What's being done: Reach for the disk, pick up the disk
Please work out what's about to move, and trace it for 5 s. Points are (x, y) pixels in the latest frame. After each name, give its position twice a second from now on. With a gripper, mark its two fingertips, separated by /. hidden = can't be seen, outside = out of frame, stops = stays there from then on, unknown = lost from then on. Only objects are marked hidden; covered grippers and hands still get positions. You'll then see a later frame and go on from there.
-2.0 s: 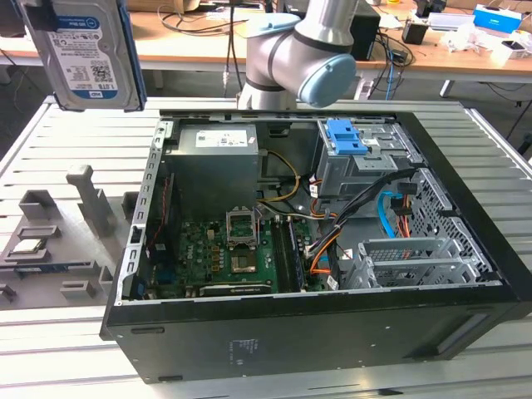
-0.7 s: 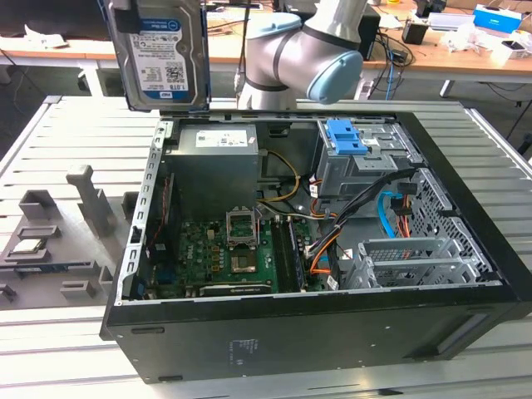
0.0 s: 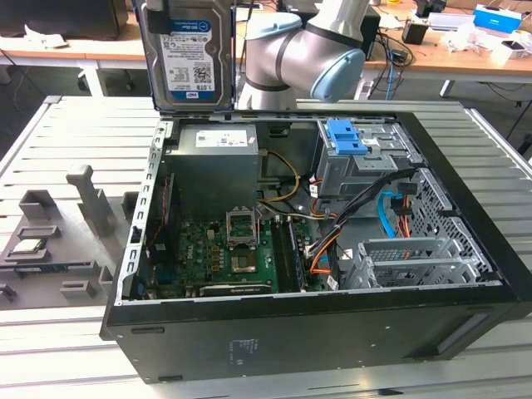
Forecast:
hard disk in blue caddy: (187, 50) (206, 50) (223, 51) (242, 51) (259, 52) (274, 52) (291, 52) (307, 52) (324, 53) (340, 53) (346, 53)
black Robotiq gripper: (160, 32)/(162, 25) (180, 33)/(182, 26) (197, 33)/(199, 26) (218, 34)/(219, 26) (235, 34)/(235, 27) (251, 35)/(251, 28) (269, 36)/(268, 28) (286, 36)/(285, 29) (303, 37)/(302, 29) (321, 37)/(318, 30) (327, 38)/(325, 30)

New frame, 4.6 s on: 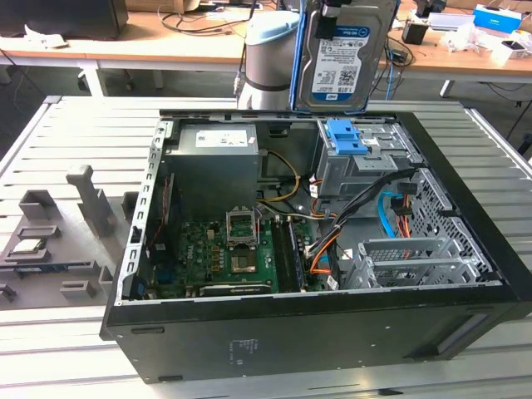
hard disk in blue caddy: (343, 53) (347, 53) (351, 53) (353, 54) (353, 55) (354, 55) (355, 57) (357, 61) (358, 62) (360, 64) (361, 66)
black Robotiq gripper: (324, 37)/(322, 30) (328, 38)/(326, 30) (332, 38)/(329, 31) (334, 39)/(331, 31) (335, 40)/(332, 32) (335, 40)/(333, 32) (337, 43)/(334, 34) (338, 46)/(336, 37) (340, 48)/(337, 39) (340, 50)/(338, 42) (342, 52)/(339, 44)

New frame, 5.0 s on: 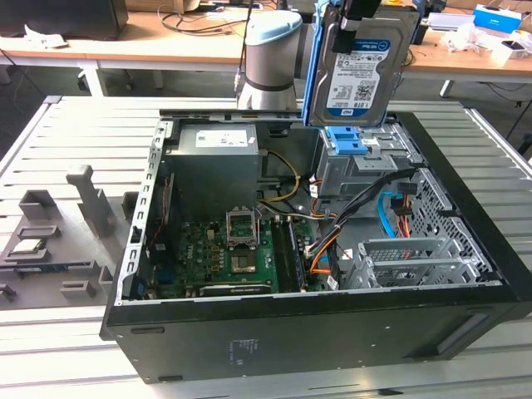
hard disk in blue caddy: (361, 66) (362, 67) (363, 68) (364, 70) (365, 71) (367, 73) (367, 77) (367, 80) (360, 82) (344, 81) (338, 85)
black Robotiq gripper: (342, 52)/(339, 44) (343, 53)/(340, 45) (344, 55)/(341, 46) (345, 56)/(342, 48) (346, 58)/(343, 49) (347, 60)/(343, 51) (347, 63)/(343, 54) (347, 67)/(343, 58) (339, 69)/(336, 60) (322, 70)/(319, 61) (314, 73)/(312, 63)

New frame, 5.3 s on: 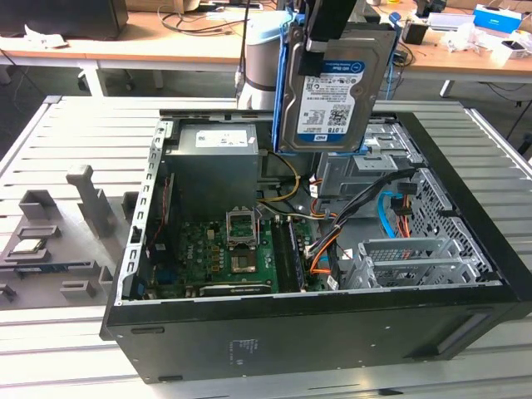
hard disk in blue caddy: (334, 86) (333, 91) (333, 95) (332, 99) (332, 102) (332, 106) (333, 107) (335, 111) (339, 118) (342, 127) (345, 136)
black Robotiq gripper: (309, 75)/(308, 65) (308, 80)/(307, 69) (307, 85)/(305, 74) (306, 88)/(305, 78) (306, 92)/(304, 81) (306, 95)/(304, 84) (306, 97)/(305, 85) (308, 101)/(306, 89) (310, 109)/(308, 97) (313, 118)/(310, 105) (315, 128)/(313, 114)

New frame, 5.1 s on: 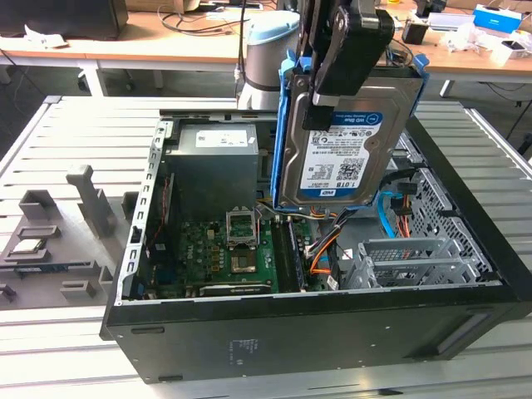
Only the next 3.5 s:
hard disk in blue caddy: (346, 138) (352, 153) (359, 166) (367, 179) (383, 180) (400, 181) (416, 182) (432, 182)
black Robotiq gripper: (316, 130)/(313, 116) (321, 146)/(318, 131) (328, 162)/(324, 146) (337, 177)/(332, 160) (356, 178)/(350, 161) (374, 179)/(368, 162) (393, 180)/(386, 163) (412, 182)/(404, 164)

